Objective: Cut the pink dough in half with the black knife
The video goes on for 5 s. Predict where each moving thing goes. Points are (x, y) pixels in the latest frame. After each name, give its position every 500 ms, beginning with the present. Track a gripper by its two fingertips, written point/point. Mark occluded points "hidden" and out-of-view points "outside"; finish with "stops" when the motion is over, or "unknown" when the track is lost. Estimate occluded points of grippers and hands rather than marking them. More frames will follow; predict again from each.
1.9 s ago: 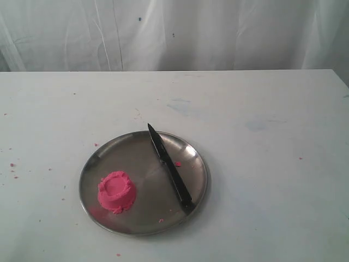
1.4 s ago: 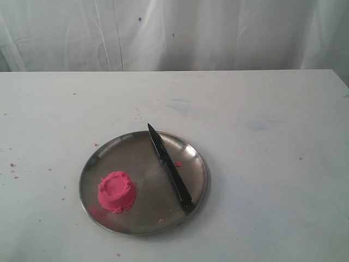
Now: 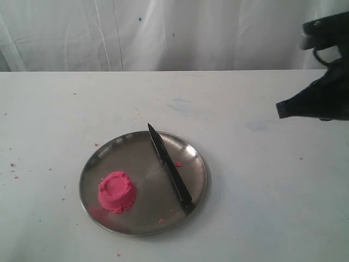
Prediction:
black knife: (170, 165) (170, 165) (170, 165) (170, 165) (169, 166) (167, 167) (164, 168) (175, 176) (185, 189) (184, 192) (183, 193)
robot's right gripper: (301, 109)/(302, 109) (195, 174)/(201, 171) (176, 169)/(193, 162) (175, 170)/(190, 158) (168, 180)/(183, 165) (170, 189)/(184, 175) (176, 188)/(185, 179) (207, 203)/(216, 193) (200, 208)/(209, 198) (200, 211)/(209, 201) (198, 213)/(211, 200)

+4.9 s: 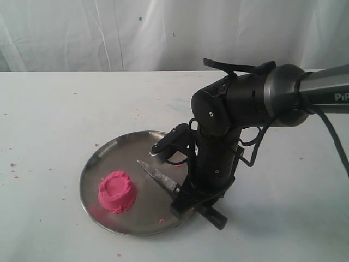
black knife: (182, 193) (184, 193) (184, 194) (184, 194) (184, 194) (183, 194) (182, 194) (179, 193) (179, 173) (176, 142) (164, 142)
robot's right gripper: (199, 212)/(210, 200) (197, 211)/(210, 198) (271, 98)/(287, 94) (229, 180)/(246, 184) (206, 206)/(222, 205) (194, 214)/(209, 218) (193, 225)/(202, 227) (194, 227)/(199, 228) (196, 208)/(201, 208) (188, 171)/(194, 170) (184, 178)/(192, 171)

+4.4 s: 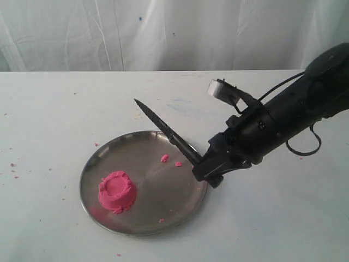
black knife: (178, 142) (167, 142) (155, 141) (153, 144) (153, 158) (174, 158) (174, 156) (186, 148) stops
robot's left gripper: outside outside outside outside outside (48, 186)/(50, 187) (52, 205)/(54, 206) (87, 207)/(88, 208) (93, 202)/(95, 203) (94, 201)/(96, 202) (98, 206)/(100, 207)
robot's right gripper: (194, 178)/(200, 178) (184, 176)/(192, 169) (180, 178)/(188, 171) (180, 179)/(188, 172) (179, 194)/(187, 188) (198, 191)/(206, 184) (199, 189)/(206, 183) (207, 181)/(215, 175) stops

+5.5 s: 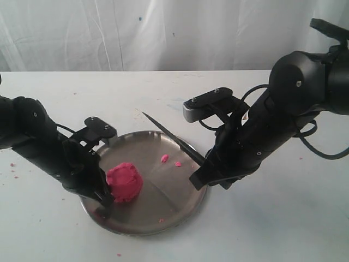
black knife: (186, 148) (185, 148) (174, 169) (155, 167) (153, 166) (152, 171) (152, 175) (152, 176) (151, 176) stops
pink dough: (124, 182) (132, 175) stops
robot's left gripper: (107, 195)/(108, 195) (113, 175)/(115, 176) (111, 140)/(113, 141) (113, 137)/(114, 138) (116, 133)/(118, 133) (117, 144)/(119, 144) (118, 151)/(119, 152) (117, 144)/(118, 144) stops
robot's right gripper: (206, 181)/(215, 175) (205, 181)/(214, 176) (191, 208)/(198, 201) (175, 188)/(183, 181) (175, 192)/(181, 185) (172, 200)/(179, 194) (172, 203)/(179, 197) (172, 206)/(180, 200) (172, 207)/(179, 200) (171, 206)/(178, 200) (171, 211)/(178, 205)

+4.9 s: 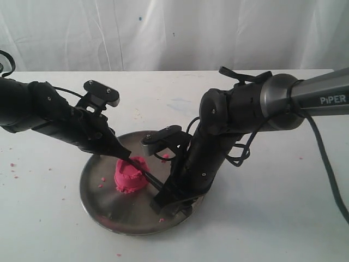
robot's left gripper: (116, 146)/(118, 147) (117, 149)/(118, 150) (116, 148)/(118, 149) (116, 144)/(117, 144) (115, 146)/(116, 146) (115, 145)/(117, 145) (116, 150)/(117, 150) (115, 137)/(117, 138) (116, 157)/(118, 157) (116, 153)/(117, 153) (116, 146)/(118, 146)

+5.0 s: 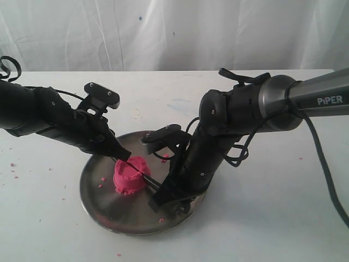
black knife: (149, 181) (149, 181) (149, 181) (148, 181) (147, 181) (146, 180) (146, 180) (144, 184) (140, 188) (147, 180) (153, 175)
pink dough: (131, 176) (131, 176) (131, 176) (130, 175) (130, 175) (130, 175) (130, 175) (128, 177) (124, 182) (125, 180) (127, 179)
robot's left gripper: (116, 146)/(118, 146) (116, 148)/(117, 149) (118, 142)/(120, 143) (119, 152)/(120, 153) (119, 152)/(120, 152) (117, 124)/(119, 124) (87, 112)/(89, 113) (50, 86)/(53, 87) (48, 80)/(50, 81) stops
robot's right gripper: (169, 209)/(176, 203) (169, 211)/(176, 205) (168, 212)/(175, 206) (168, 211)/(175, 205) (166, 212)/(174, 206) (166, 212)/(173, 206) (166, 213)/(174, 208) (165, 220)/(172, 214) (165, 222)/(172, 215) (168, 213)/(176, 208) (172, 201)/(180, 195)

